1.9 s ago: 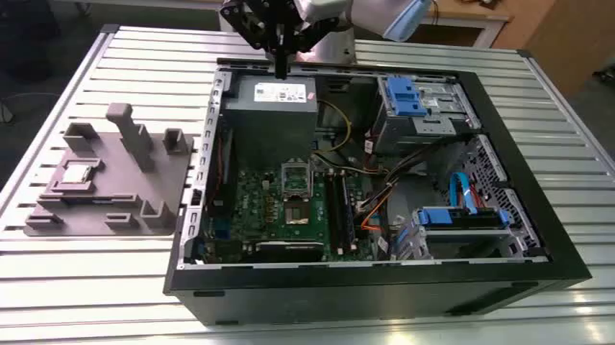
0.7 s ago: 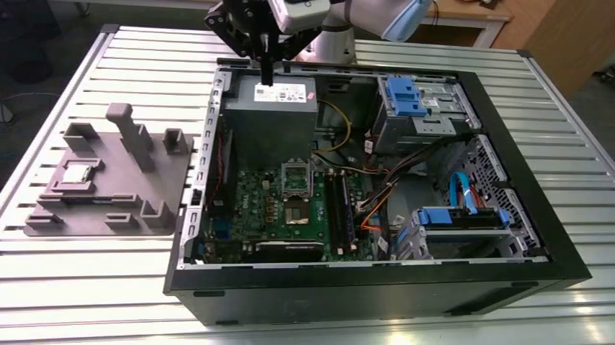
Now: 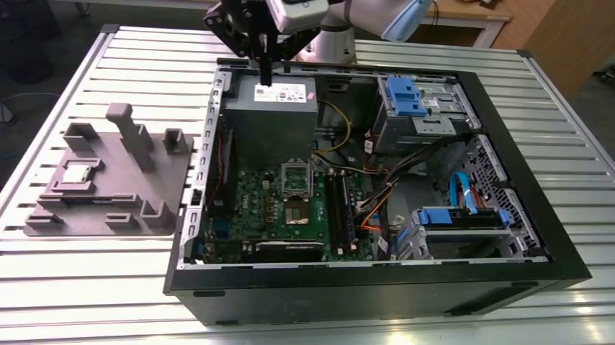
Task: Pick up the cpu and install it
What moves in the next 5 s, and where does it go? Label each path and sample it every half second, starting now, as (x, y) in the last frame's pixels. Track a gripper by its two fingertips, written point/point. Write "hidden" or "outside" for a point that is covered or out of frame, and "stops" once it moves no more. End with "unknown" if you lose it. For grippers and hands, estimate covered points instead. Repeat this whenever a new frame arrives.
gripper: (268, 86)/(268, 86) (266, 86)/(266, 86) (265, 86)/(265, 86) (264, 87)/(264, 87) (254, 89)/(254, 89) (253, 90)/(253, 90) (247, 91)/(246, 91) (246, 91)/(246, 91) (245, 91)/(245, 91) (244, 91)/(244, 91) (238, 92)/(238, 92)

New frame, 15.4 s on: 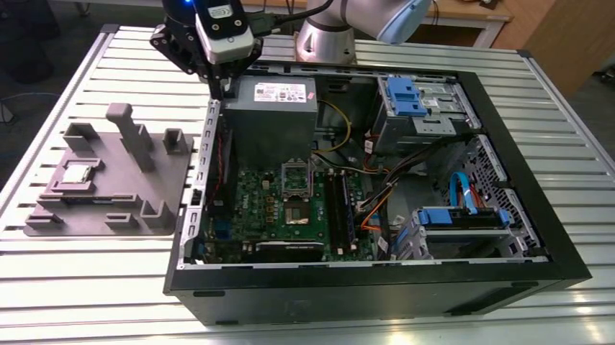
gripper: (220, 101)/(220, 101) (218, 101)/(218, 101) (217, 101)/(217, 101) (216, 101)/(216, 101) (215, 101)/(215, 101) (214, 102)/(213, 102) (212, 102)/(212, 102) (211, 102)/(211, 102) stops

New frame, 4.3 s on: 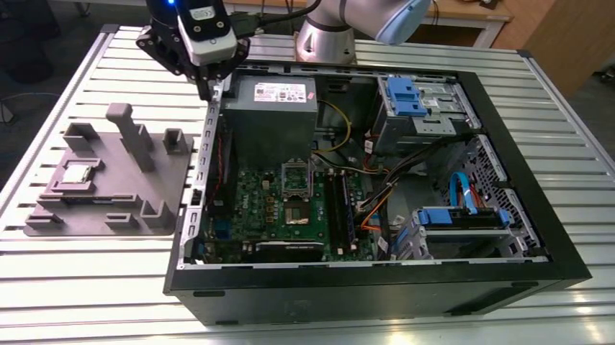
gripper: (209, 102)/(209, 102) (208, 102)/(207, 102) (206, 102)/(206, 102) (205, 103)/(204, 103) (203, 103)/(203, 103) (201, 103)/(201, 103) (200, 103)/(200, 103) stops

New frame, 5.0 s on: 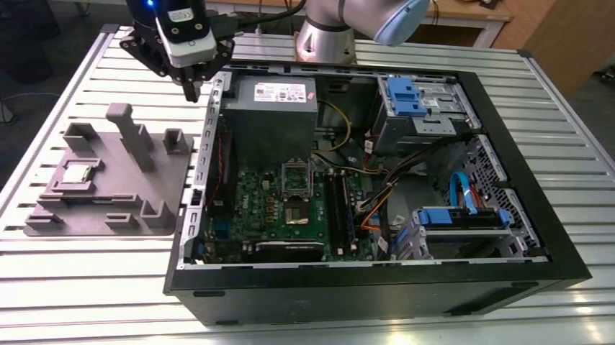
gripper: (196, 103)/(196, 103) (193, 103)/(193, 103) (191, 104)/(191, 103) (189, 104)/(189, 104) (188, 104)/(188, 104) (186, 104)/(186, 104) (184, 104)/(184, 104) (182, 104)/(182, 104) (179, 104)/(179, 104) stops

